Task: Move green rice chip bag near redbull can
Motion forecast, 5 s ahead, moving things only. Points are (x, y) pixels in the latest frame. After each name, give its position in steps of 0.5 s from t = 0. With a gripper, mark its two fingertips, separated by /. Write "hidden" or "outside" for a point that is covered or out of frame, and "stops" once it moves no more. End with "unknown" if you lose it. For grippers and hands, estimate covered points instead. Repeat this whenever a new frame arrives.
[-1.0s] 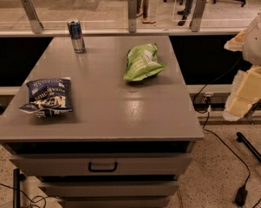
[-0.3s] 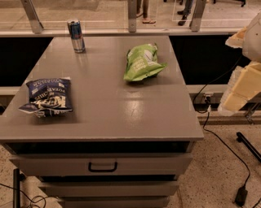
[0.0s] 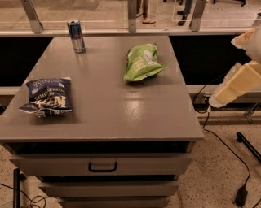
green rice chip bag: (143, 63) (143, 63) (143, 63) (143, 63) (143, 63) (143, 63) (143, 63) (143, 63) (143, 63) (143, 58) (144, 56)
robot gripper: (213, 103)/(232, 42) (197, 86)/(225, 37) (176, 74)/(206, 35) (166, 74)/(195, 37) (157, 79)/(186, 43) (150, 85)/(178, 51) (144, 86)/(170, 55) (141, 81)/(166, 51) (140, 76)/(162, 50) (142, 68)/(153, 55) (144, 65)/(151, 58)

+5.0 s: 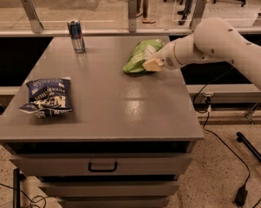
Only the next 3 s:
green rice chip bag: (144, 56) (141, 55) (129, 52) (120, 48) (112, 46) (106, 46) (101, 45)
robot gripper: (144, 65)/(151, 58) (141, 62)/(147, 56) (131, 57)/(137, 50) (123, 49)/(129, 41) (115, 46)/(122, 39) (108, 46)/(115, 39) (104, 46)/(110, 39)

